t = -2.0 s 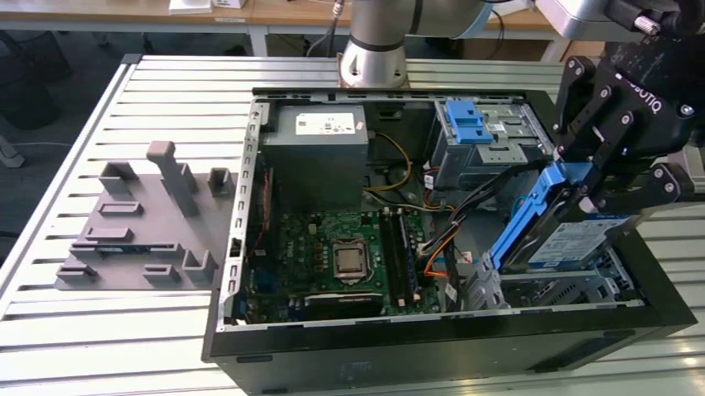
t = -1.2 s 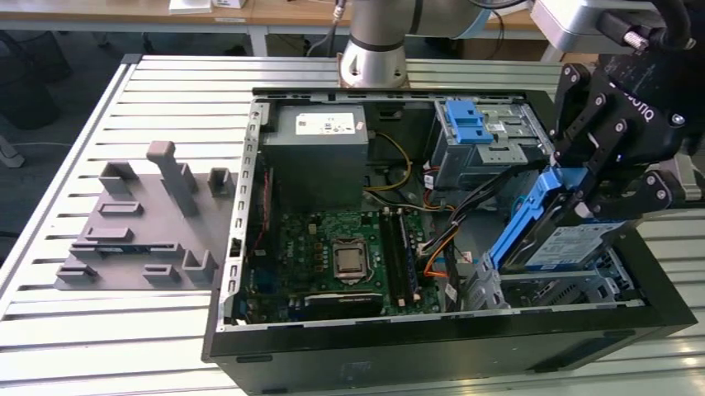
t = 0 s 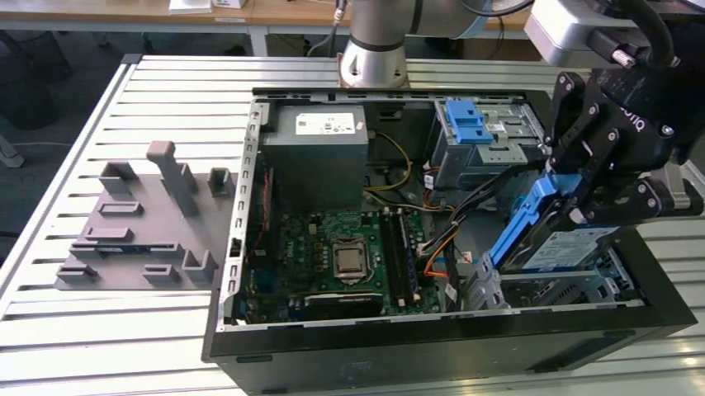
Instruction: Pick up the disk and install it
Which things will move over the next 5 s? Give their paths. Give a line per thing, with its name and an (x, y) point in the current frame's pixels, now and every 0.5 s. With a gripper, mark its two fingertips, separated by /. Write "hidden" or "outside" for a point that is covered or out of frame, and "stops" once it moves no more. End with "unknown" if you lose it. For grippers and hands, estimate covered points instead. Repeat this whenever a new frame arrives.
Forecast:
hard disk in blue caddy: (553, 240) (552, 241) (547, 250) (538, 269) (534, 276) stops
gripper: (546, 199)/(558, 225) (544, 201)/(557, 227) (542, 203)/(555, 230) (539, 204)/(554, 236) (537, 209)/(550, 237) (540, 223)/(542, 228) (540, 227)/(540, 228) (539, 230)/(540, 230) stops

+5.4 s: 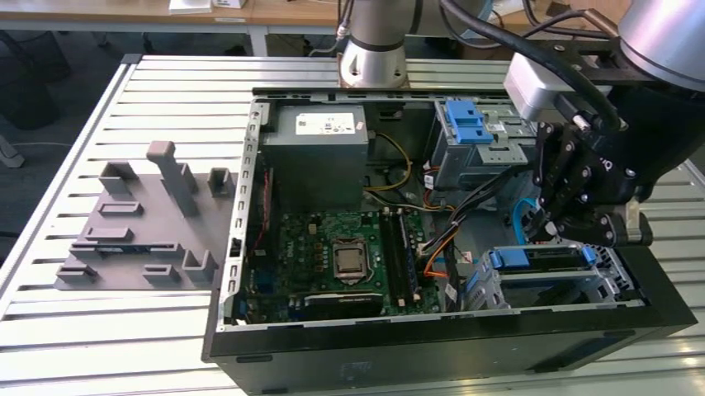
gripper: (538, 235)/(538, 236) (549, 235)/(549, 236) (561, 235)/(561, 235) (572, 234)/(572, 235) (580, 234)/(580, 234) (581, 232)/(582, 232) (583, 228)/(584, 229) (587, 228)/(587, 228) (589, 228)/(589, 228) (590, 224)/(591, 225) (591, 220)/(591, 220)

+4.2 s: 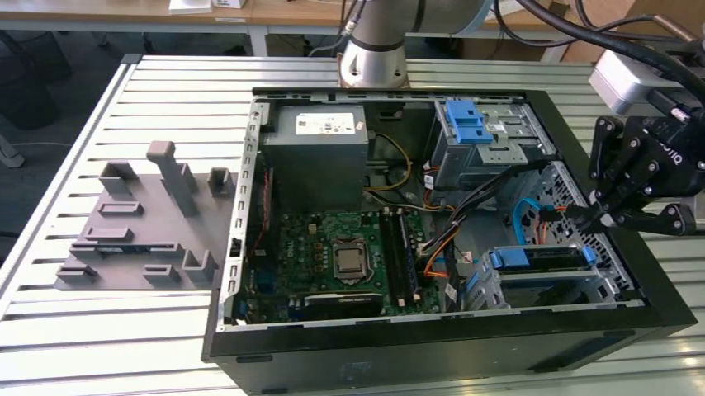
gripper: (590, 227)/(590, 227) (591, 222)/(591, 223) (591, 218)/(591, 219) (588, 214)/(589, 215) (586, 211)/(586, 212) (585, 211)/(586, 211) (583, 206)/(584, 207) (579, 201)/(583, 207) (577, 200)/(582, 211) stops

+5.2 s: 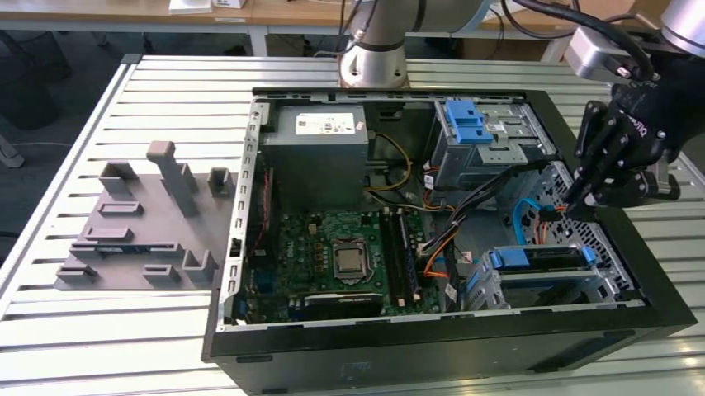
gripper: (573, 202)/(578, 213) (572, 203)/(577, 214) (571, 202)/(575, 212) (571, 204)/(575, 214) (573, 207)/(575, 212) (572, 208)/(574, 212) (570, 209)/(572, 214) (569, 210)/(571, 215) (569, 213)/(571, 217) (568, 215)/(571, 220) (567, 218)/(569, 223)

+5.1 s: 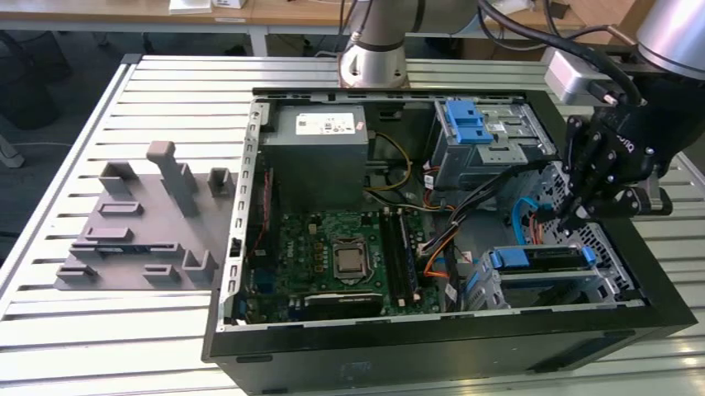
gripper: (567, 218)/(569, 223) (567, 222)/(570, 227) (568, 225)/(571, 230) (567, 226)/(570, 231) (566, 228)/(569, 233) (567, 231)/(570, 236) (567, 232)/(570, 237) stops

